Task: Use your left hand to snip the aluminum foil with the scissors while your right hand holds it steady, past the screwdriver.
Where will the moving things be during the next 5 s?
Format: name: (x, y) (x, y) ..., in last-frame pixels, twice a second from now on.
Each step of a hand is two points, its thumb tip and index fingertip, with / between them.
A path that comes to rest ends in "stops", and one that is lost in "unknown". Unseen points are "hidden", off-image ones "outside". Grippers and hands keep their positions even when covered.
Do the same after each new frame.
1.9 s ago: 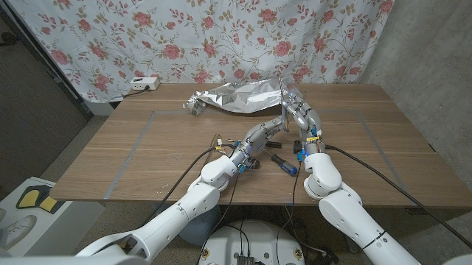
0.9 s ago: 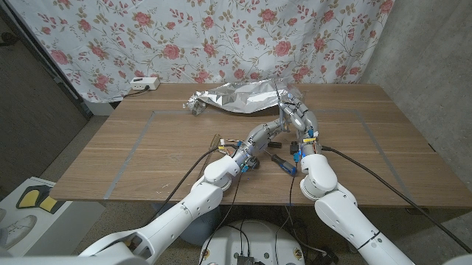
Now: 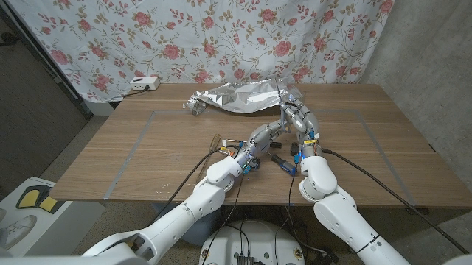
robot's right hand: (280, 106) (280, 106) (280, 107) (280, 108) (280, 108) (280, 108) (280, 108) (280, 109) (276, 110) (273, 109) (269, 109)

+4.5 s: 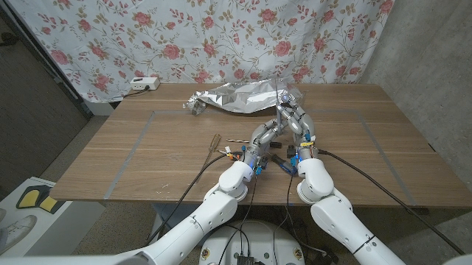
grey-handled scissors: (278, 110) (277, 109) (275, 109) (274, 109) (271, 108) (268, 106) (262, 105) (258, 106) (253, 106) (247, 106) (241, 106)
left robot hand: (286, 122)/(282, 127) (285, 121)/(281, 127) (284, 119)/(280, 126) (282, 118)/(279, 125) (280, 116)/(277, 125) (276, 114)/(274, 124) (271, 112)/(268, 123) (267, 112)/(264, 123) (261, 111)/(260, 122) (255, 109)/(254, 122) (248, 106)/(248, 121)
right robot hand: (278, 107)/(282, 96) (278, 105)/(282, 96) (278, 104)/(281, 96) (278, 102)/(281, 96) (281, 105)/(285, 96) (285, 108)/(288, 97) (287, 109)/(289, 97) stops

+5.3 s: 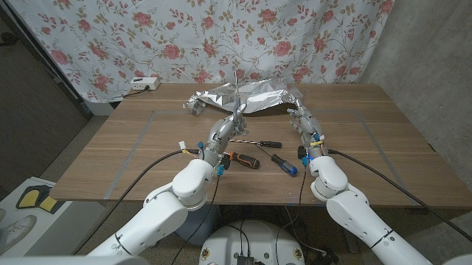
grey-handled scissors: (238, 106) (236, 109) (232, 112) (227, 114) (223, 116) (221, 118) (219, 121) (220, 123) (219, 125) stops
left robot hand: (245, 105)/(245, 120) (244, 107)/(241, 123) (240, 107)/(237, 125) (235, 108)/(232, 127) (231, 110)/(229, 129) (228, 112)/(226, 131) (227, 113)/(225, 134) (227, 115)/(225, 136) (226, 116)/(225, 138) stops
right robot hand: (288, 110)/(289, 97) (288, 111)/(290, 97) (288, 110)/(289, 97) (288, 108)/(288, 96) (288, 105)/(287, 94) (288, 101)/(287, 92) (285, 95)/(288, 88) (281, 92)/(288, 85) (273, 93)/(285, 81) (268, 96)/(278, 80) (263, 100)/(272, 81)

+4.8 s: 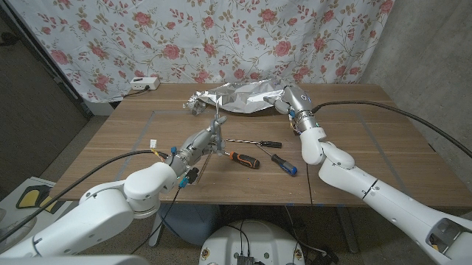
right robot hand: (264, 99)/(274, 80) (261, 101)/(269, 81) (260, 103)/(263, 82) (262, 106)/(259, 85) (264, 108)/(260, 88) (267, 110)/(261, 91) (270, 110)/(263, 93) (271, 109)/(263, 93) (270, 107)/(262, 95) (269, 106)/(261, 97) (269, 103)/(262, 93)

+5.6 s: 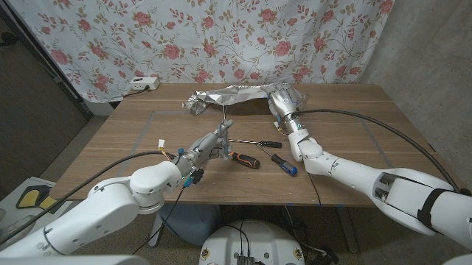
grey-handled scissors: (225, 132) (230, 131) (233, 131) (237, 131) (240, 132) (243, 132) stops
crumpled aluminum foil sheet: (245, 96) (246, 97) (248, 98) (250, 99) (251, 100) stops
blue and black screwdriver: (280, 161) (280, 161) (280, 161) (280, 161) (276, 161) (265, 161) stops
slim black-handled screwdriver: (257, 143) (257, 143) (257, 143) (257, 143) (262, 140) (272, 136) stops
left robot hand: (232, 122)/(230, 144) (235, 121)/(235, 144) (237, 119)/(239, 144) (240, 118)/(243, 144) (242, 118)/(246, 144) (244, 118)/(249, 144) stops

